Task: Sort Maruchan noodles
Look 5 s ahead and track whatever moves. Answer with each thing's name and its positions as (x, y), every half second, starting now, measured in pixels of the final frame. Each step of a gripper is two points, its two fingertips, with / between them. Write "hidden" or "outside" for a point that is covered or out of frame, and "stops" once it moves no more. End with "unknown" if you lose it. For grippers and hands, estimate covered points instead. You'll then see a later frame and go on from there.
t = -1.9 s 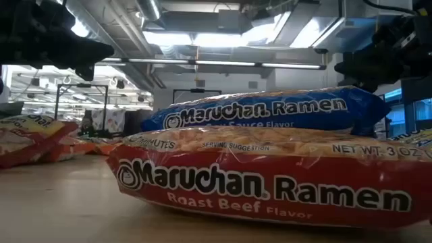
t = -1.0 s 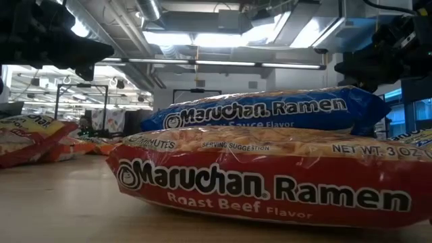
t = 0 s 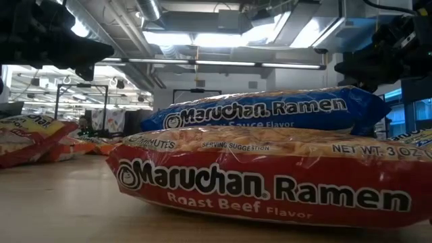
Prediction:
blue soy sauce ramen packet: hidden hidden hidden hidden hidden hidden hidden hidden hidden (248, 79) (237, 81)
robot's left gripper: (113, 50)/(112, 49) (116, 34)/(116, 33) (119, 30)/(118, 29) (135, 40)/(134, 38) (143, 46)/(143, 44) (148, 51)/(147, 50) (151, 59)/(150, 57) (151, 59)/(150, 57) (151, 59)/(151, 58) (152, 72)/(152, 59) (180, 64)/(184, 48)
robot's right gripper: (336, 69)/(336, 69) (336, 68)/(336, 68) (329, 50)/(329, 51) (302, 53)/(302, 54) (269, 69)/(268, 80) (272, 107)/(264, 114) (267, 143)/(256, 137) (262, 144)/(262, 143) (257, 89)/(257, 89) (251, 82)/(251, 82) (237, 86)/(237, 85)

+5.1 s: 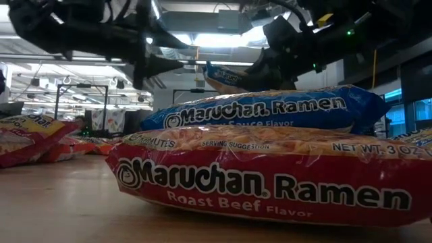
blue soy sauce ramen packet: (236, 82) (236, 80) (241, 79) (242, 71) (239, 65) (232, 60) (229, 58) (226, 56) (222, 53) (211, 57) (202, 72)
robot's left gripper: (186, 63)/(189, 47) (212, 73)/(218, 56) (215, 74)/(222, 57) (217, 71)/(222, 54) (211, 58)/(216, 42) (212, 62)/(217, 46) (213, 57)/(218, 40) (216, 48)/(217, 42) (214, 40)/(214, 40) (202, 41)/(202, 41) (195, 59)/(195, 59)
robot's right gripper: (237, 85)/(237, 84) (236, 83)/(236, 83) (243, 81)/(243, 81) (241, 71)/(240, 70) (240, 66)/(240, 66) (232, 57)/(232, 56) (227, 54)/(227, 54) (225, 53)/(225, 48) (223, 55)/(228, 47) (225, 43)/(227, 46) (215, 40)/(221, 47)

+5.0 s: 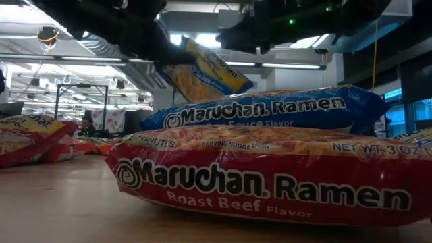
blue soy sauce ramen packet: (202, 72) (203, 68) (205, 67) (205, 66) (212, 62) (221, 68) hidden hidden hidden hidden hidden
robot's left gripper: (195, 59)/(195, 59) (194, 53)/(194, 53) (196, 47)/(196, 47) (196, 48)/(196, 48) (170, 50)/(169, 47) (163, 68)/(162, 65) (163, 82)/(164, 79) stops
robot's right gripper: (215, 40)/(221, 47) (216, 46)/(217, 57) (210, 62)/(210, 72) (209, 65)/(209, 67) (213, 62)/(214, 64) (224, 69)/(226, 68) (225, 89)/(225, 87) (219, 104)/(218, 104) (226, 124)/(226, 122) (233, 128)/(233, 126) (229, 131)/(229, 130)

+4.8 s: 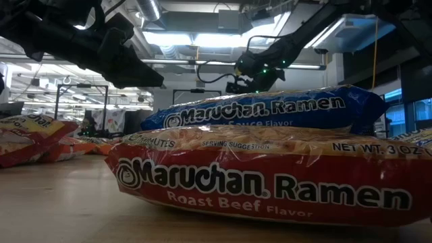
robot's left gripper: (163, 83)/(164, 80) (164, 80)/(165, 77) (165, 78)/(166, 75) (165, 78)/(166, 75) (165, 78)/(166, 75) (165, 78)/(166, 75) (165, 78)/(166, 75) (166, 77)/(166, 72) (184, 83)/(185, 77) (206, 108)/(208, 104) (203, 108)/(201, 102)
robot's right gripper: (230, 129)/(230, 127) (232, 128)/(232, 128) (233, 130)/(233, 130) (232, 130)/(234, 131) (231, 124)/(234, 123) (230, 101)/(232, 101) (249, 81)/(246, 86) (270, 99)/(263, 104) (272, 101)/(264, 109) (276, 100)/(266, 111) (279, 87)/(274, 110)

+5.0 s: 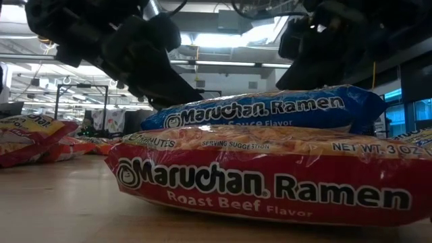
blue soy sauce ramen packet: (266, 115) (266, 115) (266, 115) (263, 118) (260, 120) (258, 121) (256, 122) (256, 122) (255, 122) (247, 125) (217, 138)
red roast beef ramen packet: (275, 175) (275, 175) (275, 175) (275, 176) (274, 176) (274, 176) (274, 176) (274, 176) (274, 176) (256, 173) (184, 161)
robot's left gripper: (203, 108)/(201, 102) (196, 104)/(193, 97) (192, 106)/(188, 99) (191, 106)/(187, 101) (193, 106)/(189, 101) (196, 103)/(193, 98) (195, 102)/(193, 97) (195, 88)/(192, 80) (206, 39)/(198, 21) (198, 136)/(190, 139) (142, 115)/(135, 116)
robot's right gripper: (279, 87)/(274, 110) (289, 60)/(281, 93) (268, 98)/(264, 129) (274, 142)/(271, 155) (268, 142)/(268, 142) (281, 127)/(281, 127) (308, 145)/(302, 150) (323, 138)/(297, 145) (325, 117)/(294, 131) (289, 82)/(278, 112) (286, 80)/(276, 110)

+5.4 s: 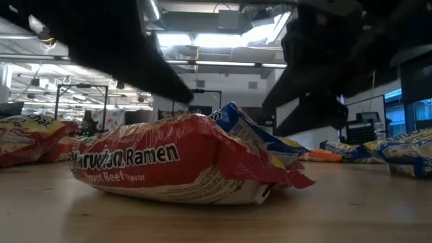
blue soy sauce ramen packet: (217, 138) (224, 146) (227, 145) (234, 144) (220, 108) (225, 108) (232, 115) (231, 116) (232, 117) stops
red roast beef ramen packet: (184, 161) (190, 162) (189, 163) (173, 168) (171, 172) stops
robot's left gripper: (193, 103)/(191, 101) (191, 162)/(189, 169) (195, 161)/(192, 168) (181, 117)/(173, 118) (145, 71)/(136, 70) (145, 88)/(141, 88) (163, 106)/(162, 107) (178, 103)/(180, 100) (202, 94)/(203, 88) (219, 122)/(215, 117) (222, 118)/(220, 116)
robot's right gripper: (266, 109)/(276, 137) (252, 140)/(269, 170) (247, 142)/(256, 162) (250, 141)/(250, 142) (240, 89)/(240, 89) (224, 75)/(224, 75) (225, 88)/(225, 88) (225, 86)/(225, 86) (226, 86)/(226, 86) (229, 91)/(229, 91) (226, 87)/(226, 87)

